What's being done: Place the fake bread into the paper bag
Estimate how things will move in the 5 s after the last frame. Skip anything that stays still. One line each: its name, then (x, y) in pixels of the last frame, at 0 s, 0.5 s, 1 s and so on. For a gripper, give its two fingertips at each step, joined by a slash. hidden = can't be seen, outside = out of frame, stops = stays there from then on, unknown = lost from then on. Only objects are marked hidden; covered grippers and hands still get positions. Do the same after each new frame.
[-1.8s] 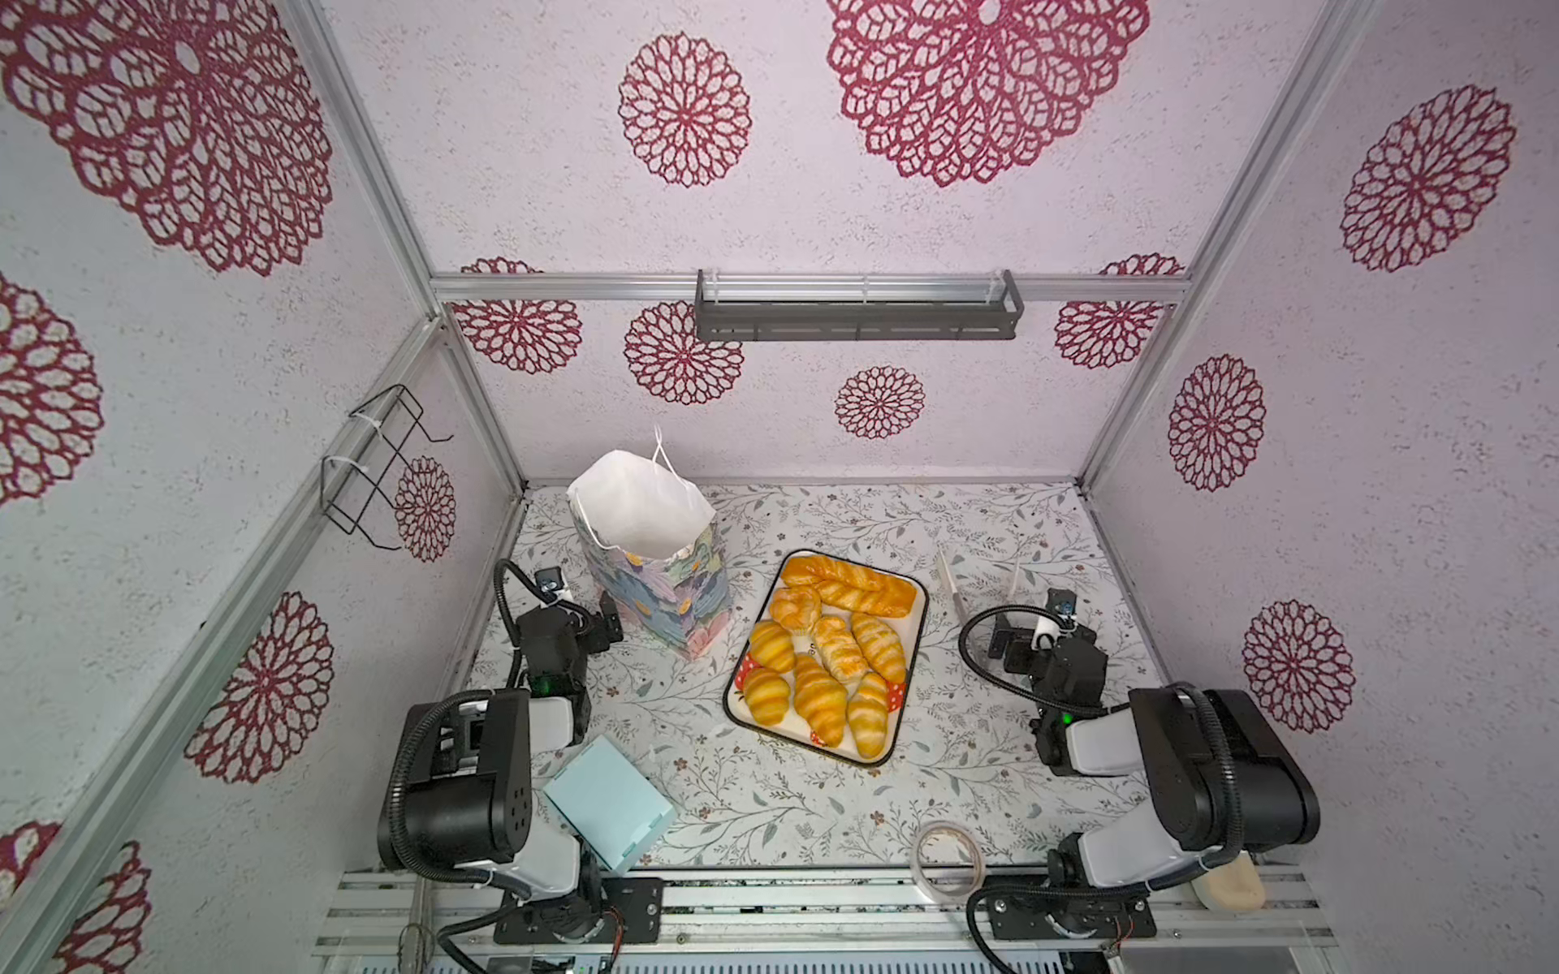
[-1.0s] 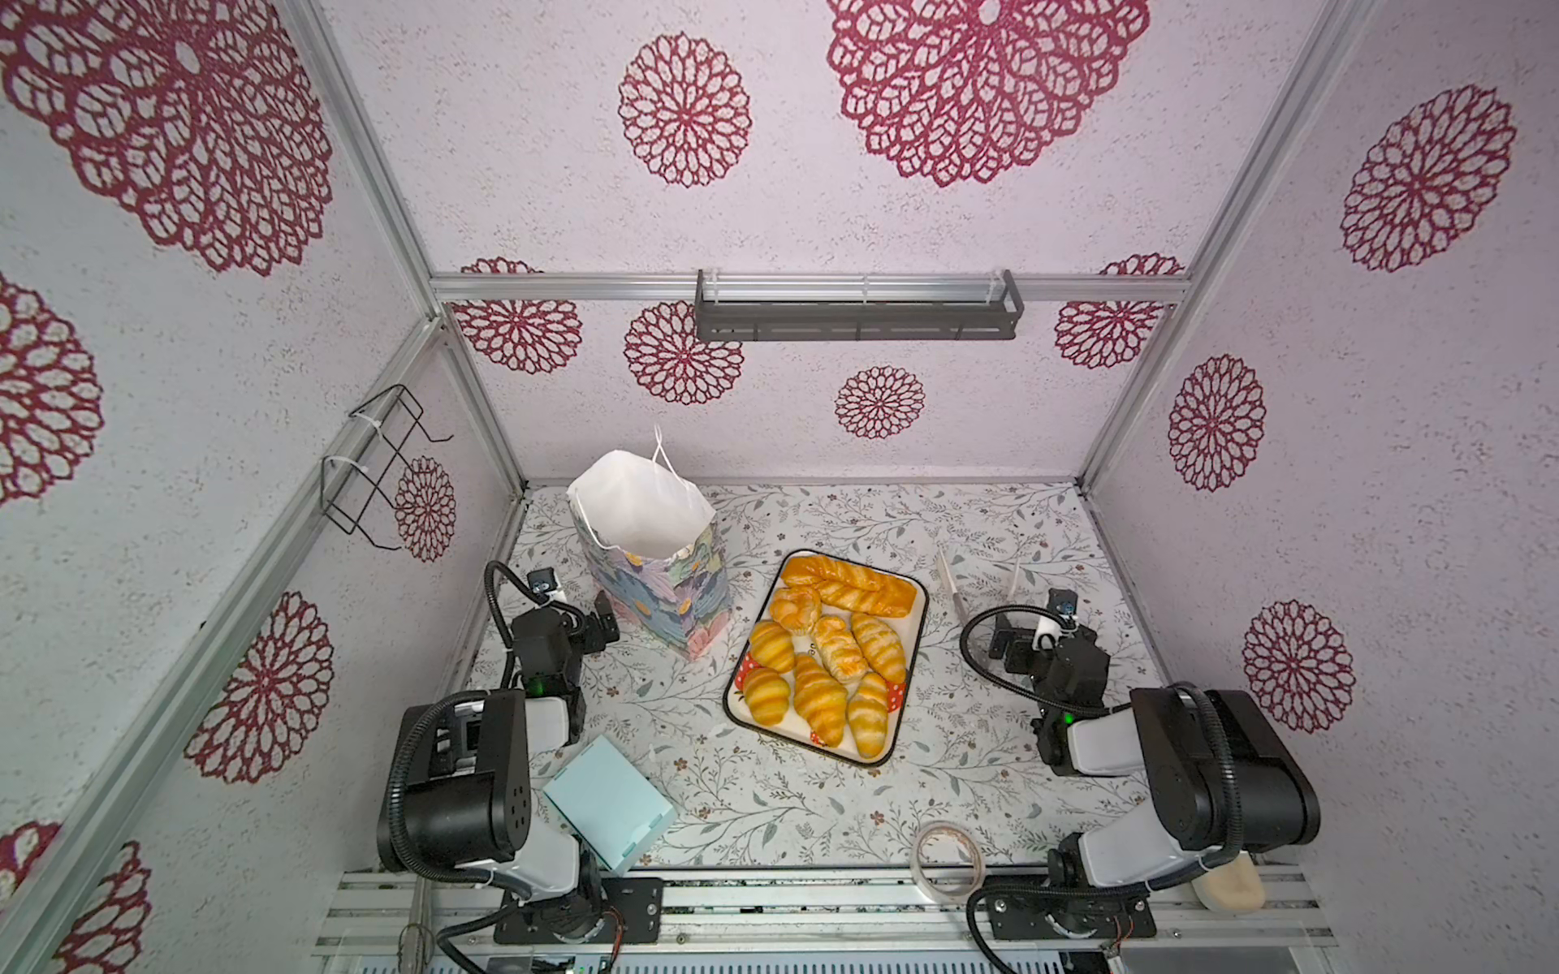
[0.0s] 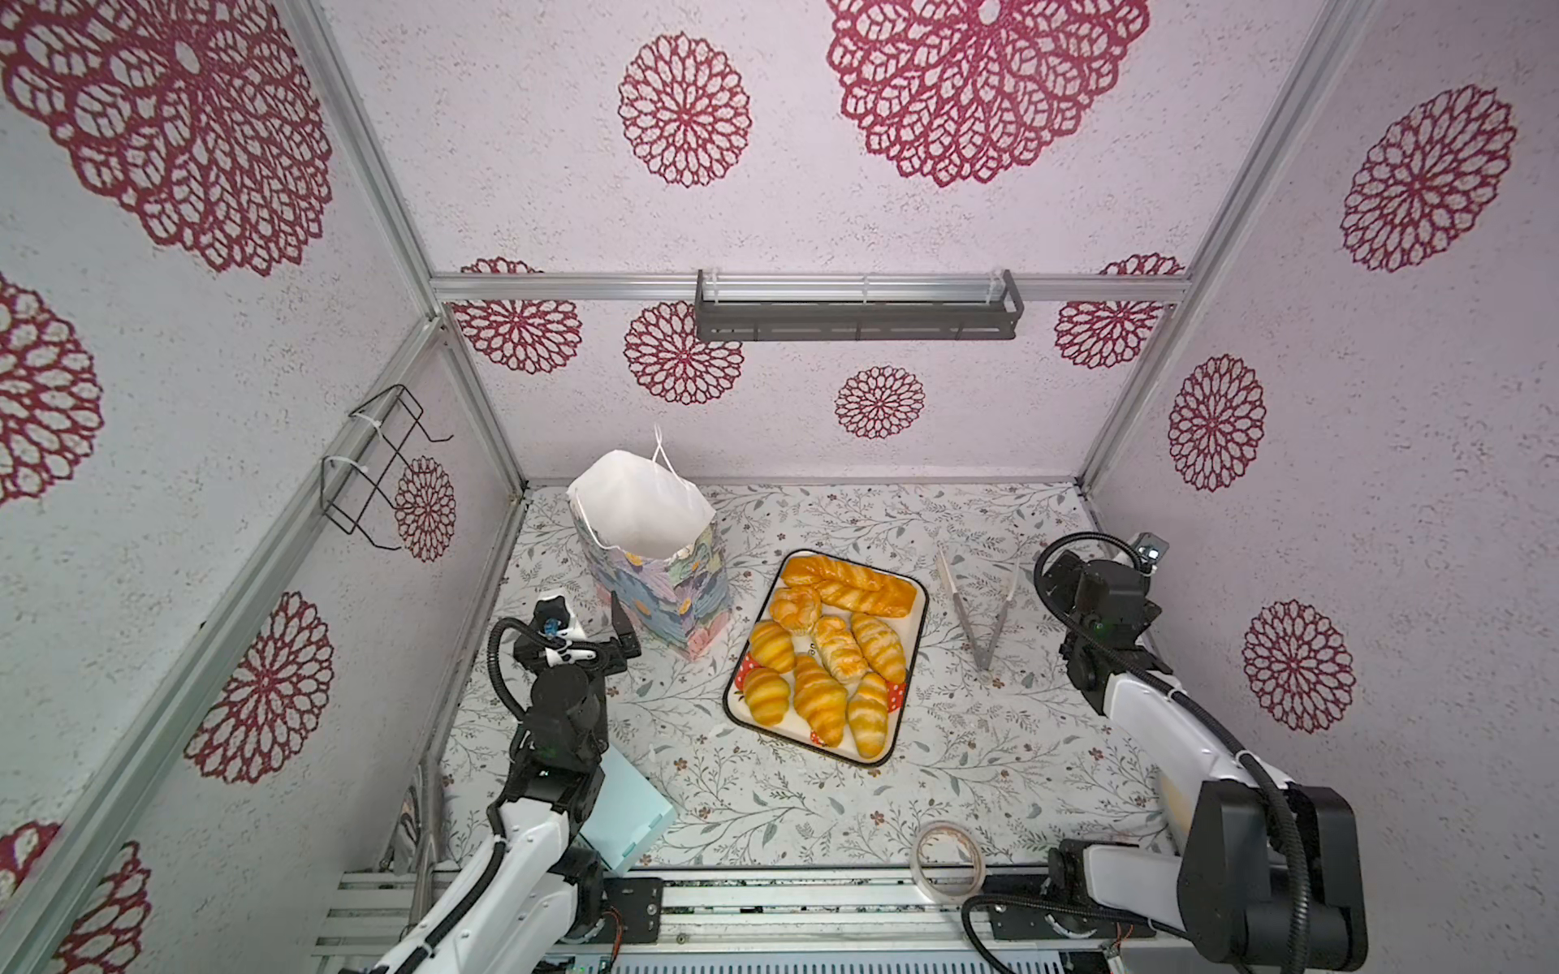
robot's left gripper: (544, 610)/(611, 593) (599, 599)/(663, 583) (678, 638)/(739, 633) (701, 670)/(754, 660) (689, 656)/(744, 646) (676, 647)/(733, 636) (663, 632)/(725, 619) (639, 611)/(705, 595) (598, 597)/(670, 577) (550, 593)/(613, 569) (558, 579)/(614, 552)
robot's right gripper: (1069, 558)/(1127, 594) (1061, 565)/(1118, 605) (1013, 581)/(1071, 609) (969, 603)/(1027, 619) (961, 615)/(1018, 628) (952, 621)/(1007, 633) (953, 626)/(1001, 636) (956, 626)/(997, 634) (963, 623)/(995, 629) (974, 606)/(1000, 611) (971, 592)/(998, 597)

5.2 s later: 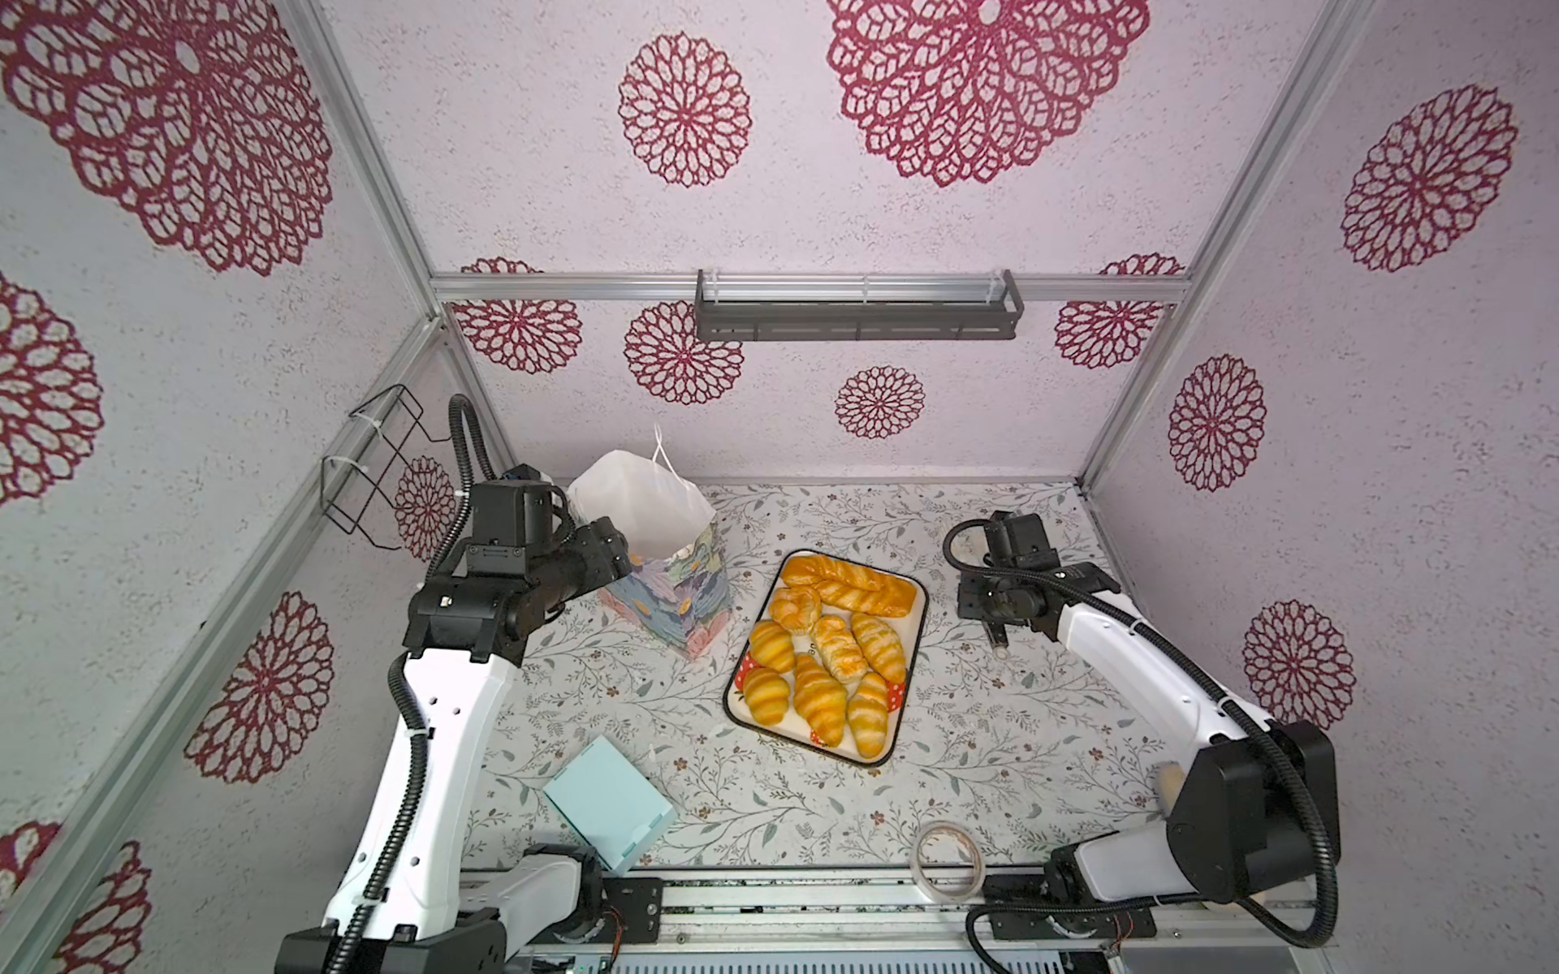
tongs with white slotted tips: (989, 587) (989, 604) (982, 614) (960, 621) (926, 643) (925, 661) (918, 664) (917, 667) (920, 665) (919, 648) (904, 615)
striped oval bread loaf: (879, 645) (879, 645) (879, 645) (879, 645) (879, 645) (879, 645) (879, 645) (880, 644) (881, 642) (879, 625) (861, 581)
robot's left gripper: (572, 567)/(623, 542) (589, 526)/(610, 516) (598, 521)/(599, 521) (570, 528)/(570, 528) (565, 533)/(566, 533) (564, 532)/(565, 532) (563, 532)/(564, 532) (563, 532)/(564, 532) (562, 532)/(562, 532) (558, 534)/(558, 534) (553, 543)/(554, 542)
robot's right gripper: (961, 597)/(989, 600) (962, 615)/(990, 617) (955, 625)/(982, 626) (930, 634)/(956, 634) (914, 668)/(941, 666) (913, 689)/(946, 686) (904, 690)/(938, 687) (902, 696)/(934, 693) (907, 694)/(932, 691) (912, 675)/(933, 673) (899, 645)/(919, 644)

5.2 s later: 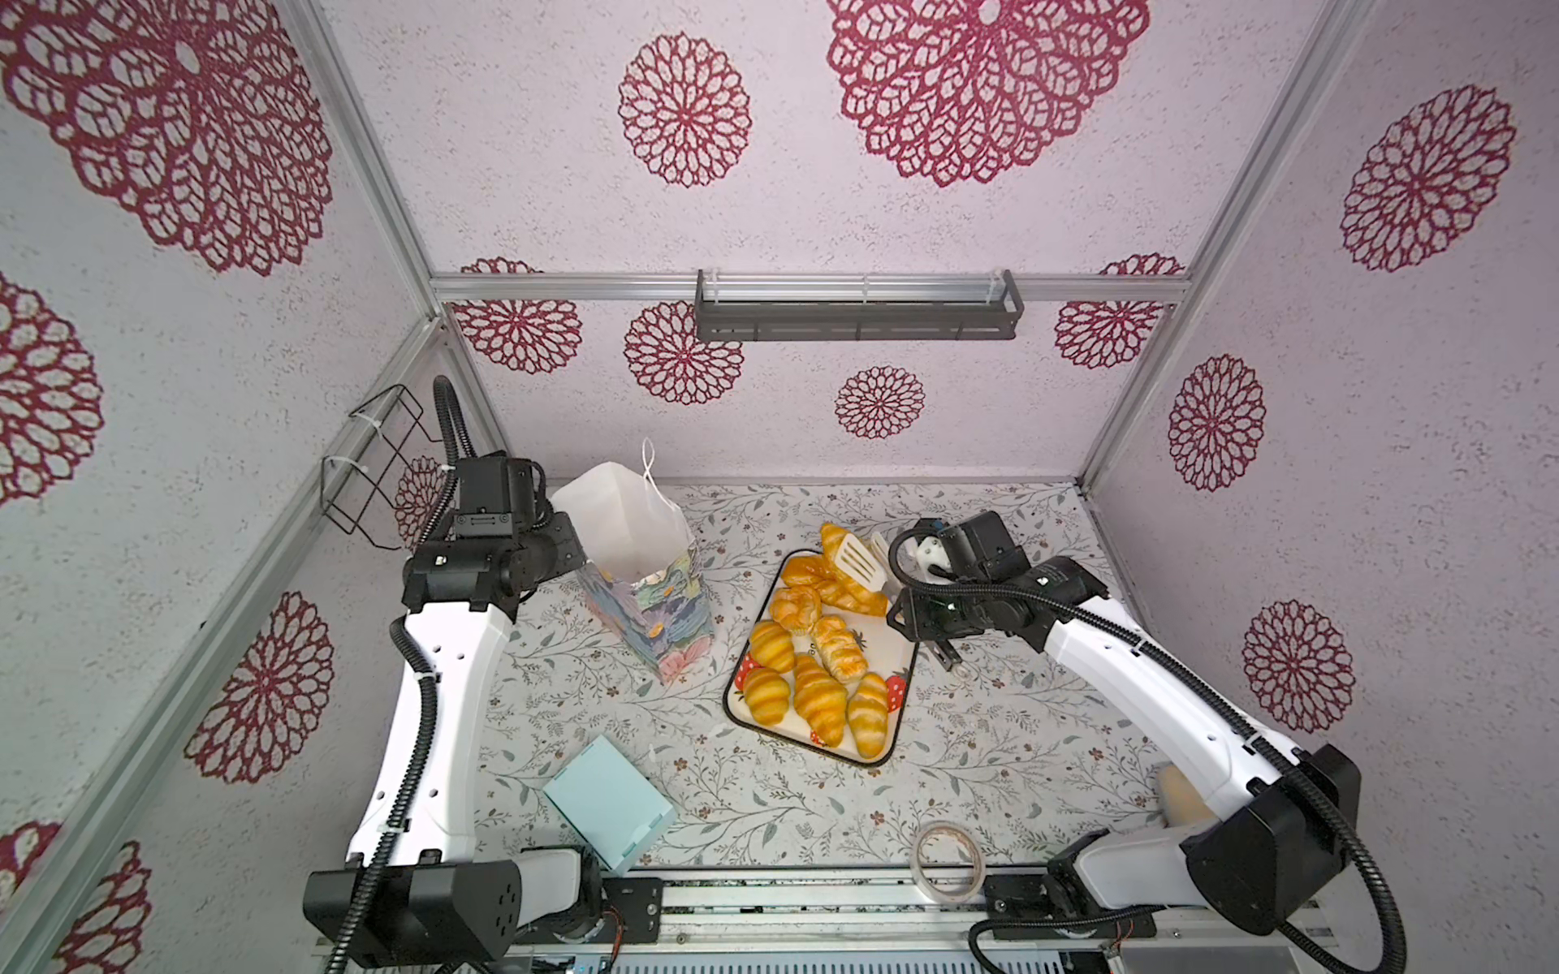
colorful paper bag: (638, 567) (638, 567) (638, 567) (638, 567) (638, 567) (643, 567) (658, 567) (679, 567) (682, 567) stops
tongs with white slotted tips: (896, 599) (856, 561) (796, 526) (732, 520) (697, 532) (701, 545) (720, 552) (738, 551) (739, 539) (738, 529) (744, 518)
striped oval bread loaf: (853, 560) (798, 522) (729, 489) (663, 486) (629, 503) (637, 518) (660, 522) (679, 519) hidden (675, 548) (677, 546)
robot's left gripper: (552, 547)/(553, 547) (553, 558)/(554, 558) (551, 561)/(551, 560) (551, 559)/(551, 559) (551, 561)/(551, 561) (553, 561)/(553, 561) (567, 561)/(567, 560) (589, 554)/(589, 553) stops
robot's right gripper: (888, 622)/(908, 621) (852, 590)/(871, 587) (790, 555)/(809, 548) (721, 546)/(739, 538) (693, 561)/(711, 552) (701, 573)/(719, 564) (725, 575)/(744, 565) (741, 572)/(761, 561) (732, 562)/(761, 548) (731, 555)/(761, 541) (734, 550)/(764, 535)

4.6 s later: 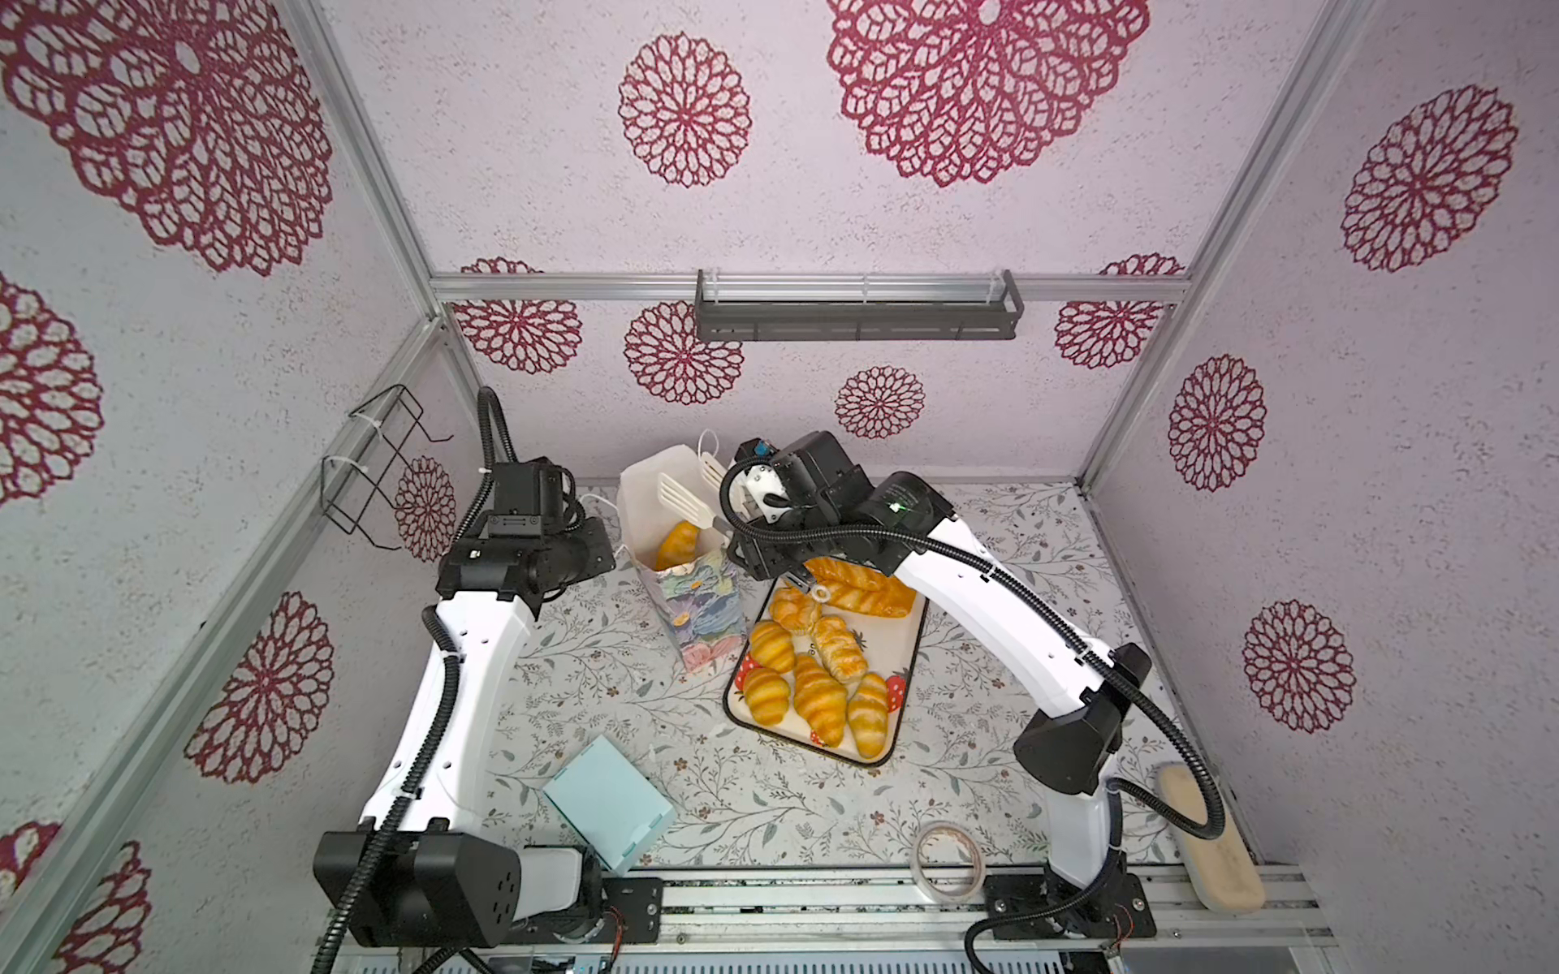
tongs with white slotted tips: (738, 528) (752, 515) (842, 504) (870, 572) (884, 622) (882, 646) (878, 659) (876, 666) stops
robot's left gripper: (594, 550)/(594, 550) (596, 550)/(596, 550) (596, 548)/(596, 548) (598, 537)/(599, 537) (610, 530)/(611, 530) stops
robot's right gripper: (731, 554)/(761, 539) (739, 545)/(768, 531) (828, 534)/(859, 525) (862, 601)/(892, 594) (871, 652)/(901, 646) (870, 669)/(900, 664) (866, 683)/(897, 679) (863, 691)/(893, 687) stops

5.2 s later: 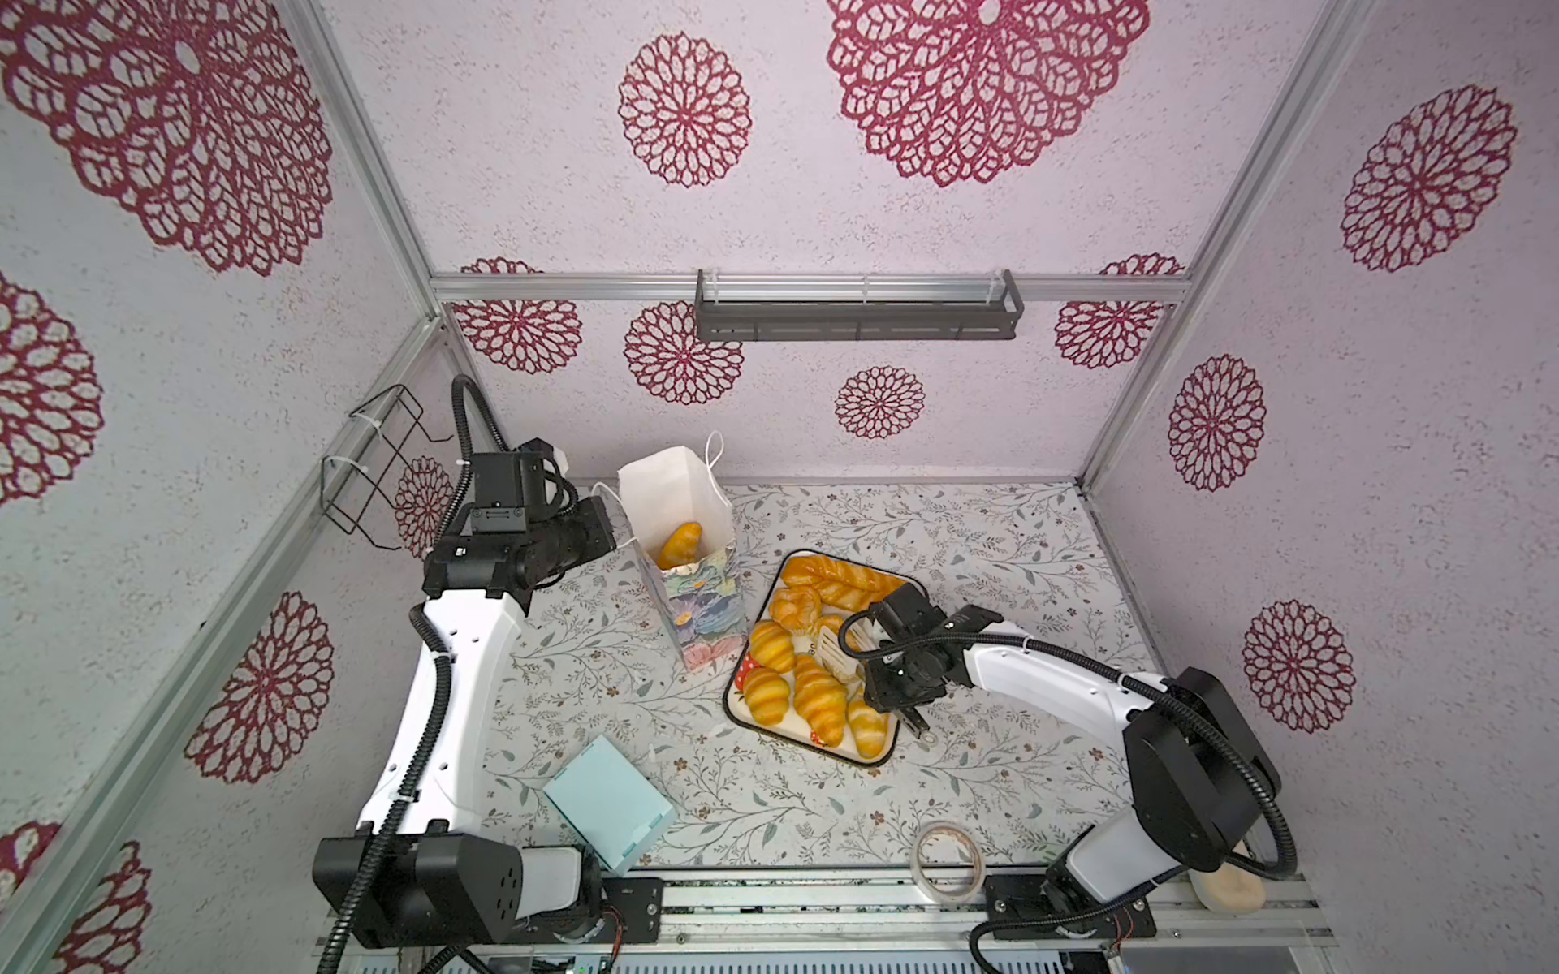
tongs with white slotted tips: (872, 674) (879, 665) (882, 645) (871, 619) (858, 593) (837, 579) (822, 563) (790, 537) (754, 530) (742, 534) (731, 538)
pale twisted bread roll: (838, 650) (843, 638) (843, 616) (830, 582) (814, 551) (783, 530) (760, 514) (725, 492) (694, 485) hidden hidden
robot's right gripper: (868, 701)/(890, 697) (876, 689)/(896, 686) (875, 666)/(895, 663) (868, 637)/(887, 635) (847, 616)/(864, 614) (820, 606)/(834, 605) (805, 592)/(816, 590) (771, 569)/(782, 568) (732, 559)/(744, 558) (718, 567)/(734, 566) (717, 568)/(736, 567)

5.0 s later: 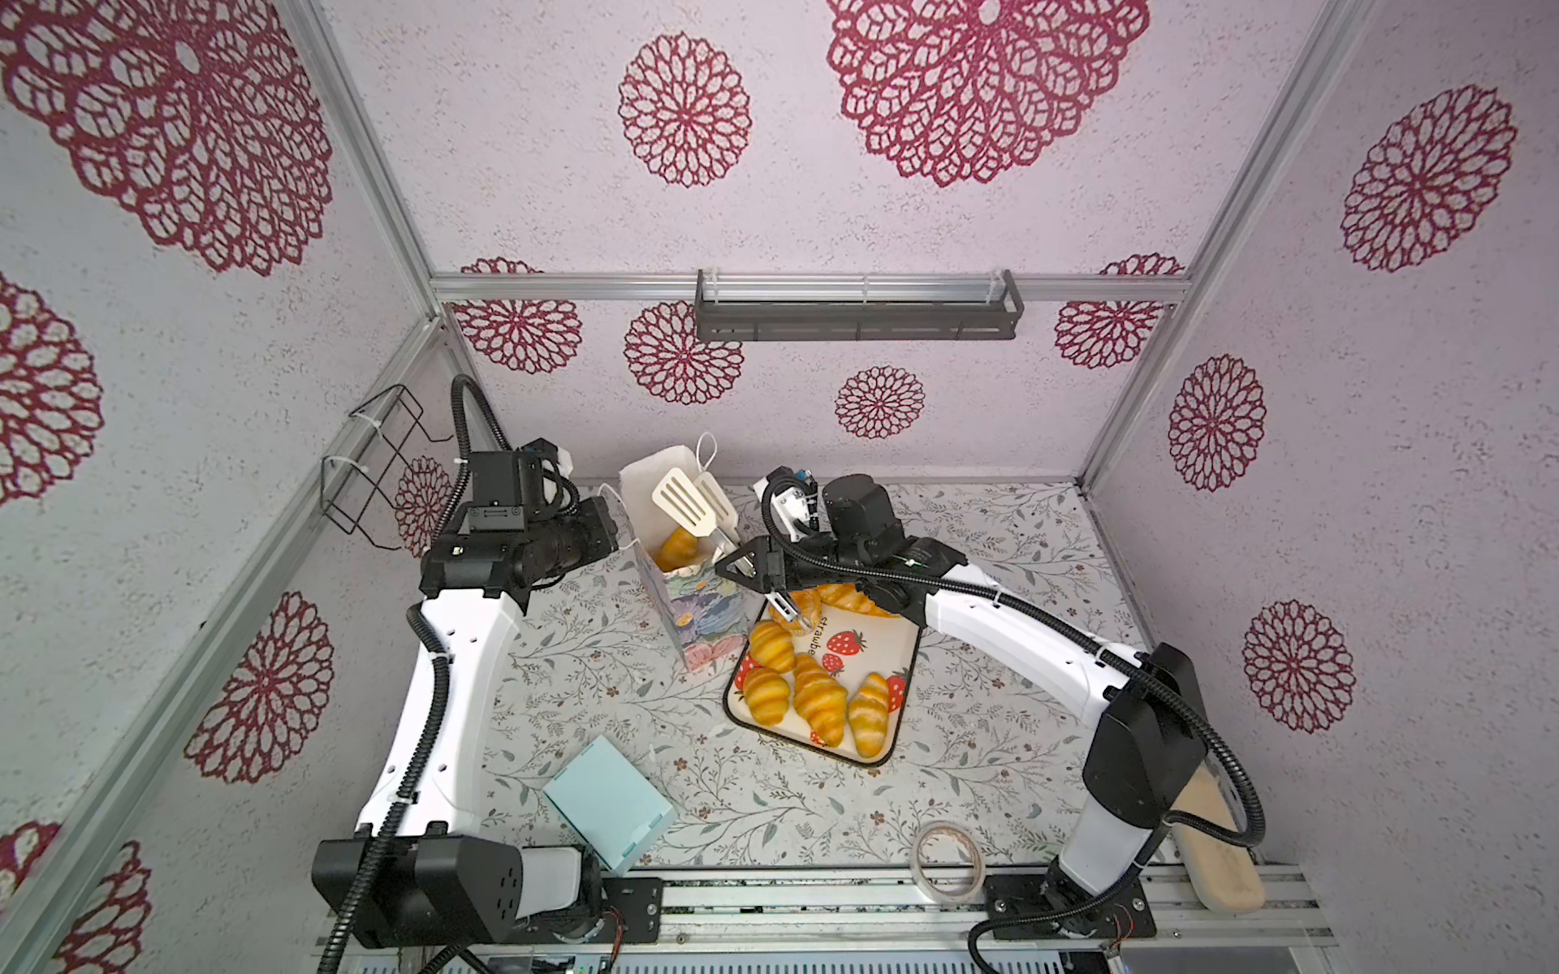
tongs with white slotted tips: (731, 538) (751, 535) (801, 528) (834, 562) (851, 595) (859, 622) (860, 634) stops
robot's right gripper: (717, 568)/(736, 567) (730, 563)/(750, 561) (792, 557)/(812, 558) (817, 590)/(836, 594) (833, 613)/(852, 622) (837, 647)/(855, 661) (835, 655)/(852, 672) (832, 659)/(849, 677) (826, 661)/(842, 680) (820, 655)/(835, 674) (825, 658)/(834, 668)

